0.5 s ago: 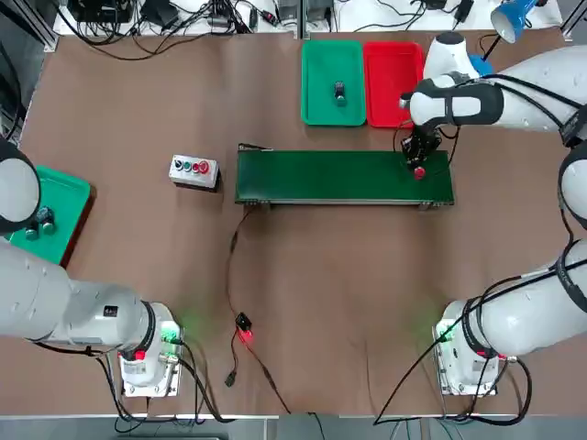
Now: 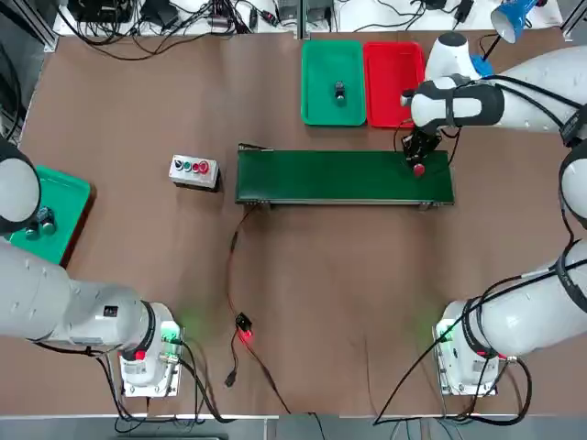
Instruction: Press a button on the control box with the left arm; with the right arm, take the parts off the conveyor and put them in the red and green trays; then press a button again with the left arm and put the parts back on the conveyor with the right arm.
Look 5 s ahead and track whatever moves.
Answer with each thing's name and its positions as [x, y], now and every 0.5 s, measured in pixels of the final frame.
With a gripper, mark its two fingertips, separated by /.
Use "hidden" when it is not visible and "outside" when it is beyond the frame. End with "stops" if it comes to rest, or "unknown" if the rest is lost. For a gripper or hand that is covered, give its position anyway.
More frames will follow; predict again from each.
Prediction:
right gripper: [410, 161]/[423, 159] [409, 164]/[422, 161] [407, 166]/[421, 164] [400, 124]/[420, 121] [384, 76]/[410, 75] [349, 72]/[372, 72] [334, 76]/[354, 77] [332, 80]/[351, 81] [331, 85]/[350, 86] [330, 90]/[349, 91] [333, 92]/[346, 92]

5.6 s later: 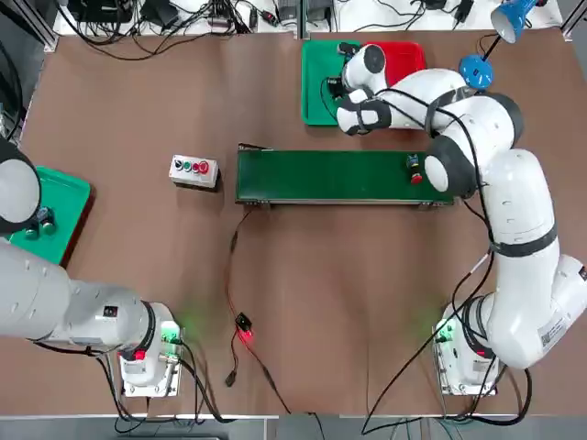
green-capped push button: [339, 93] [336, 94] [332, 108] [321, 136] [314, 155] [310, 166] stops
right gripper: [334, 92]/[346, 92] [330, 94]/[342, 93] [326, 109]/[338, 107] [315, 136]/[328, 134] [307, 155]/[320, 153] [305, 166]/[316, 164] [304, 169]/[316, 168] [315, 111]/[334, 110] outside outside outside

